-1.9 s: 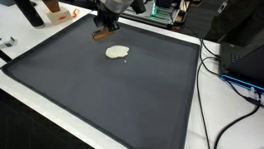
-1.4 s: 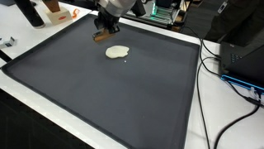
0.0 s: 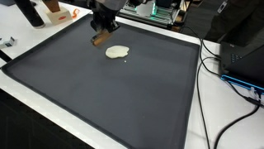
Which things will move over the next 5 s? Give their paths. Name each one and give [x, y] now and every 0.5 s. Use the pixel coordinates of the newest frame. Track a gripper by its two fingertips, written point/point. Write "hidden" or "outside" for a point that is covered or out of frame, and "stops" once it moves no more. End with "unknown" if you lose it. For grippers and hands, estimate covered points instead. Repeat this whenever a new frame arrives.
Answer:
wooden dough roller: [101, 36] [97, 33] [94, 26] [96, 19] [96, 17] [103, 29] [111, 39] [117, 43] [117, 46] [117, 48] [116, 50]
gripper: [95, 20]/[103, 29] [89, 15]/[98, 24] [83, 5]/[95, 12] outside/[96, 2] outside/[97, 0] [91, 8]/[104, 12] [104, 27]/[114, 27] [113, 33]/[120, 30] [116, 37]/[122, 33] [114, 39]/[120, 35] [112, 40]/[118, 37]

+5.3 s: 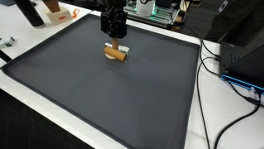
wooden dough roller: [115, 50] [116, 50] [118, 47] [120, 44] [121, 43] [120, 41] [119, 32] [119, 22] [118, 15] [117, 13] [118, 12]
gripper: [112, 40]/[118, 38] [113, 40]/[118, 37] [115, 38]/[120, 35] [117, 37]/[122, 33] [118, 36]/[122, 32] [117, 34]/[122, 30] [113, 22]/[120, 19] [109, 6]/[119, 5] outside outside outside

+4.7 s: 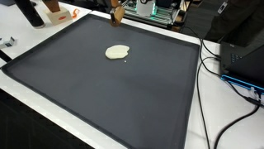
wooden dough roller: [117, 12] [119, 11] [124, 10] [132, 21] [135, 30] [135, 33] [134, 35] [132, 36] [130, 39] [123, 35] [115, 30]
gripper: outside outside outside [115, 7]/[124, 1] [119, 19]/[129, 14] [120, 24]/[128, 19] [119, 26]/[127, 22] [118, 27]/[126, 23] [116, 29]/[123, 26] [114, 28]/[121, 26] [107, 19]/[114, 19]

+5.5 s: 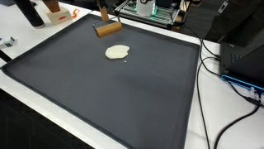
wooden dough roller: [107, 25] [103, 18] [102, 16] [102, 17] [100, 17] [99, 17] [99, 19] [100, 23] [100, 26] [102, 29] [103, 30]
gripper: [97, 4]/[102, 7] outside outside outside outside/[97, 4] outside/[99, 6] outside/[101, 10] [101, 5]/[103, 15] [102, 9]/[104, 19] [104, 12]/[106, 23] [105, 13]/[108, 24]

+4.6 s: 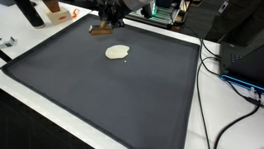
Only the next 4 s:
wooden dough roller: [102, 29] [103, 31] [104, 33] [107, 36] [110, 38] [113, 40] [117, 36] [120, 30] [121, 26]
gripper: [104, 13]/[107, 23] [105, 13]/[108, 24] [106, 15]/[110, 26] [106, 19]/[112, 29] [107, 23]/[114, 32] [109, 22]/[117, 30] [111, 16]/[120, 23] [112, 8]/[122, 14] [112, 3]/[123, 8]

